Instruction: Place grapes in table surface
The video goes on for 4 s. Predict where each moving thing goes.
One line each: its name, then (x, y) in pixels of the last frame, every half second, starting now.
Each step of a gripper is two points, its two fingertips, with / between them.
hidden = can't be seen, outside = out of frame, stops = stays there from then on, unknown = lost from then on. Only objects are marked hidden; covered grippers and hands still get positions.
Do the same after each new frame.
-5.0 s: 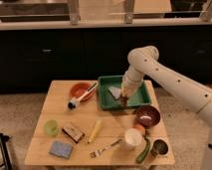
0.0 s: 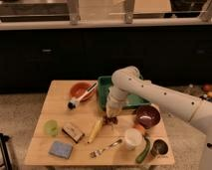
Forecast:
bunch of dark red grapes: (110, 121) (111, 121) (112, 124) (114, 127) stops
robot's right gripper: (113, 118)/(107, 118) (115, 119)/(106, 119) (113, 120)/(110, 120) (116, 124)/(114, 124) (116, 127)/(115, 127) (116, 127)/(114, 127) (119, 127)/(109, 126) (125, 126)/(104, 124) (126, 126)/(104, 122)

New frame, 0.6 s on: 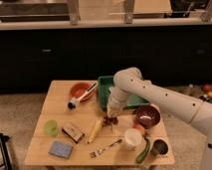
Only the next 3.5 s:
bunch of dark red grapes: (111, 121) (112, 124) (114, 127) stops
robot's right gripper: (116, 118)/(106, 119) (113, 120)/(112, 121) (116, 125)/(115, 125) (116, 127)/(114, 127) (115, 127)/(114, 127) (121, 127)/(108, 125) (126, 126)/(104, 123) (127, 125)/(104, 122)

